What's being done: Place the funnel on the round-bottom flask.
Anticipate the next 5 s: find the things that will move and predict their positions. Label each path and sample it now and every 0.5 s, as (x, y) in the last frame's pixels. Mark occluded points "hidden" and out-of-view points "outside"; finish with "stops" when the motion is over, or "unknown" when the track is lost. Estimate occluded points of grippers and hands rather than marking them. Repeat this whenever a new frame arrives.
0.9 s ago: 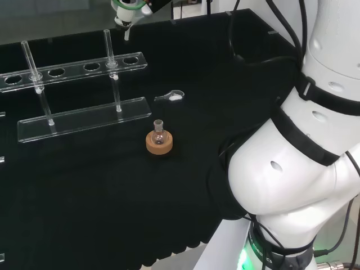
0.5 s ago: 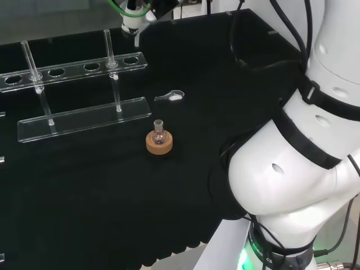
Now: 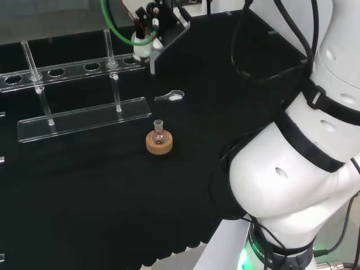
translucent plastic funnel: (155, 51) (162, 72) (159, 82) (159, 90) (160, 96) (160, 98) (160, 101) (161, 104) (161, 107) (162, 109) (164, 111)
robot's hand: (148, 44) (155, 67) (152, 81) (153, 82) (153, 92) (154, 94) (152, 97) (153, 100) (154, 102) (153, 107) (154, 110)

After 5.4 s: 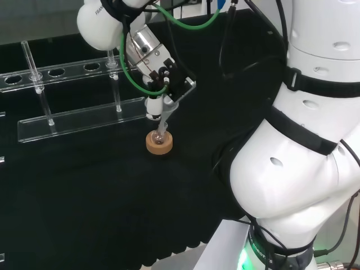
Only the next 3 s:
robot's hand: (159, 109) (159, 109) (156, 110) (158, 110) (157, 110) (151, 107) (144, 99)

